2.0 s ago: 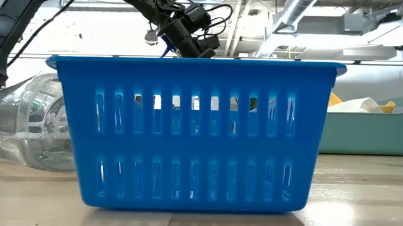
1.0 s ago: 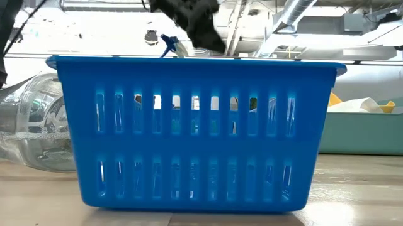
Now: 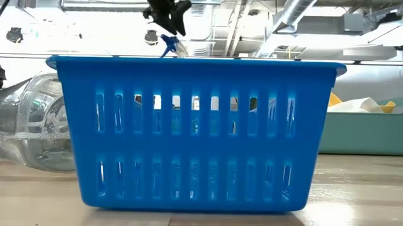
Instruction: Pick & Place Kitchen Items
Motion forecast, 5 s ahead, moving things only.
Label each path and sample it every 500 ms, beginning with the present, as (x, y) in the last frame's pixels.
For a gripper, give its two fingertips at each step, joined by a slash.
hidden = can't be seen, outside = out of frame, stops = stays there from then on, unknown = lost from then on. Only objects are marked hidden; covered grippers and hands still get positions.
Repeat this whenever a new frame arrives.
spray bottle with blue trigger: (186, 89) (187, 89) (187, 89) (191, 88) (196, 89) stops
black robot gripper: (175, 35)/(184, 36) (177, 48)/(188, 50) (179, 46)/(188, 48) (186, 44)/(194, 45) (193, 45)/(201, 47) (195, 46)/(203, 47) (195, 46)/(203, 48) (194, 46)/(203, 48) (195, 44)/(205, 44) (193, 29)/(205, 27) outside

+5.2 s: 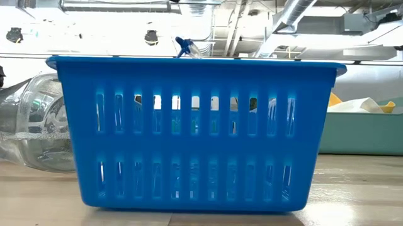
black robot gripper: outside (150, 9)/(158, 12) (115, 50)/(120, 53) (101, 99)/(116, 101) (110, 113)/(126, 114) (115, 131)/(133, 132) (113, 122)/(130, 123) (110, 113)/(128, 114) (113, 107)/(130, 108) (117, 123)/(135, 124) (125, 128)/(141, 129)

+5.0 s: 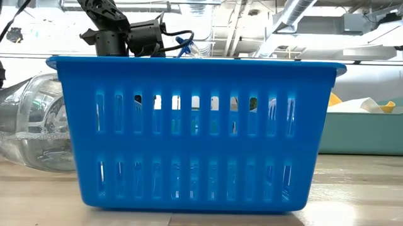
blue sponge: hidden hidden hidden hidden hidden hidden hidden (166, 48) (190, 18) (225, 16) (227, 47)
black robot gripper: (125, 128)/(141, 129) (126, 127)/(142, 129) (133, 136)/(145, 137) (135, 135)/(142, 136) (131, 122)/(139, 124) (132, 101)/(140, 102) (141, 87)/(147, 80) (156, 66)/(160, 48) (169, 46)/(175, 21) (195, 47)/(201, 18) (198, 70)/(205, 43)

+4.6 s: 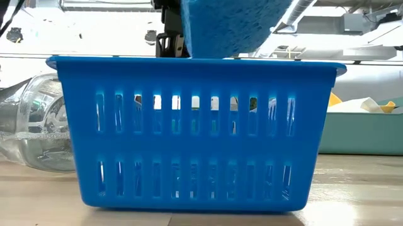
blue sponge: (234, 16) (225, 54) (206, 86) (203, 99) (210, 114) (216, 136) (216, 172) (215, 182) stops
black robot gripper: (201, 48)/(208, 18) (197, 76)/(204, 49) (188, 104)/(193, 78) (187, 114)/(192, 88) (185, 120)/(195, 95) (183, 126)/(198, 103) (183, 109)/(205, 94) (174, 66)/(213, 52) (157, 31)/(200, 27) (131, 20)/(157, 24) (72, 21)/(80, 31)

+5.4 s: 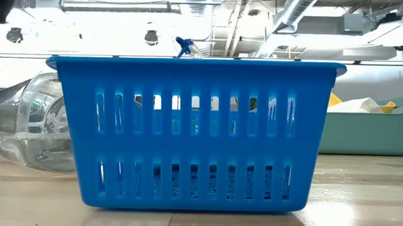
clear spray bottle with white nozzle: (35, 122) (35, 122) (26, 121) (20, 119) (19, 118) (20, 118) (25, 120) (29, 121) (33, 122) stops
black robot gripper: (0, 19)/(4, 23) (0, 90)/(1, 92) (9, 110)/(30, 113) (40, 83)/(52, 88) (46, 88)/(56, 93) (46, 119)/(66, 121) (68, 126)/(88, 127) (78, 123)/(101, 124) (88, 119)/(113, 121) (92, 108)/(113, 105) (95, 103)/(114, 97)

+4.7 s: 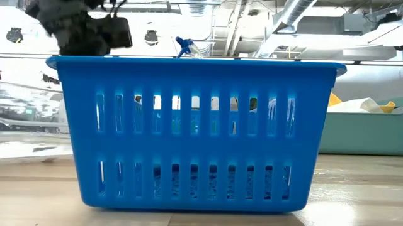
clear spray bottle with white nozzle: (35, 122) (35, 122) (35, 122) (35, 122) (37, 122) (41, 121) (58, 100) (95, 89) (130, 82) (147, 78) (146, 77)
black robot gripper: (93, 103)/(113, 99) (96, 102)/(115, 95) (103, 112)/(123, 108) (110, 122)/(130, 121) (117, 128)/(131, 128) (115, 122)/(127, 122) (132, 80)/(144, 74) (147, 42)/(162, 31) (155, 20)/(173, 7) (153, 20)/(171, 6) (133, 22)/(153, 3)

